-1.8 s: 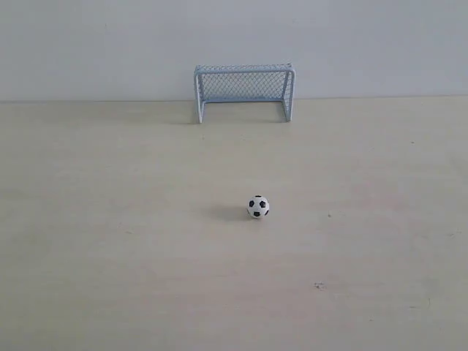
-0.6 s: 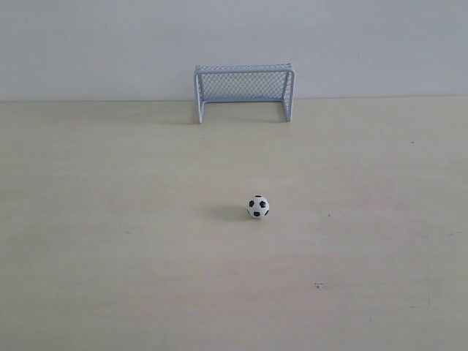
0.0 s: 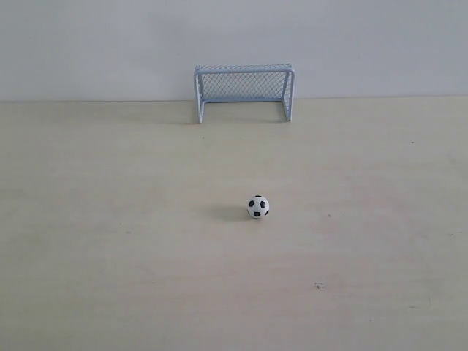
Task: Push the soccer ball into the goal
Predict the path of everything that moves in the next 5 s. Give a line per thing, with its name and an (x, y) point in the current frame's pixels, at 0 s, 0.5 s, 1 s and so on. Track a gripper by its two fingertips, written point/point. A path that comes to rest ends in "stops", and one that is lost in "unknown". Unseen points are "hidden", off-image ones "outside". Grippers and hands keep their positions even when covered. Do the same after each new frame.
robot's right gripper: outside outside outside outside outside outside outside outside outside (451, 62)/(451, 62) (417, 71)/(417, 71)

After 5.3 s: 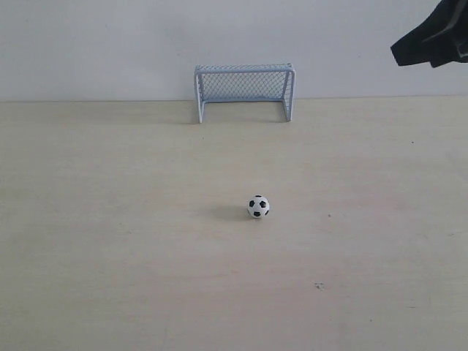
robot's right gripper: (399, 52)/(399, 52) (377, 63)/(377, 63) (324, 93)/(324, 93) (314, 151)/(314, 151) (313, 165)/(313, 165) (293, 185)/(293, 185) (281, 223)/(281, 223) (289, 234)/(289, 234) (288, 234)/(288, 234) (279, 235)/(279, 235) (288, 192)/(288, 192)

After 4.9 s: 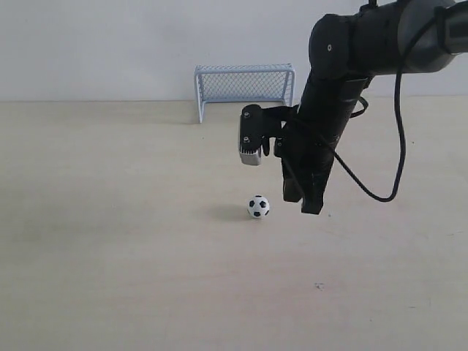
black and white soccer ball: (258, 207) (258, 207) (258, 207) (258, 207) (258, 207) (258, 207) (246, 146) (232, 111) (218, 162) (201, 223) (183, 286)
robot's right gripper: (289, 204)/(289, 204) (260, 206)/(260, 206) (259, 215)/(259, 215) (263, 220)/(263, 220) (264, 231)/(264, 231) (262, 231)/(262, 231) (271, 214)/(271, 214) (260, 214)/(260, 214) (336, 174)/(336, 174) (374, 128)/(374, 128) (393, 128)/(393, 128)

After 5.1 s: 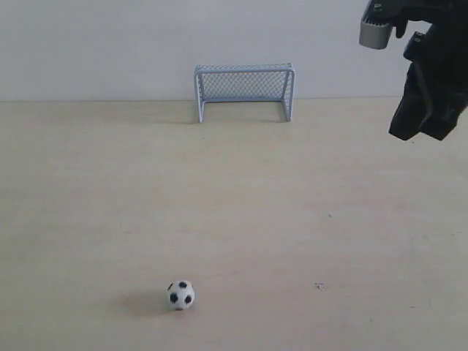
robot's right gripper: (396, 132)/(396, 132) (426, 139)/(426, 139) (440, 137)/(440, 137) (437, 131)/(437, 131) (450, 73)/(450, 73) outside outside outside outside outside outside

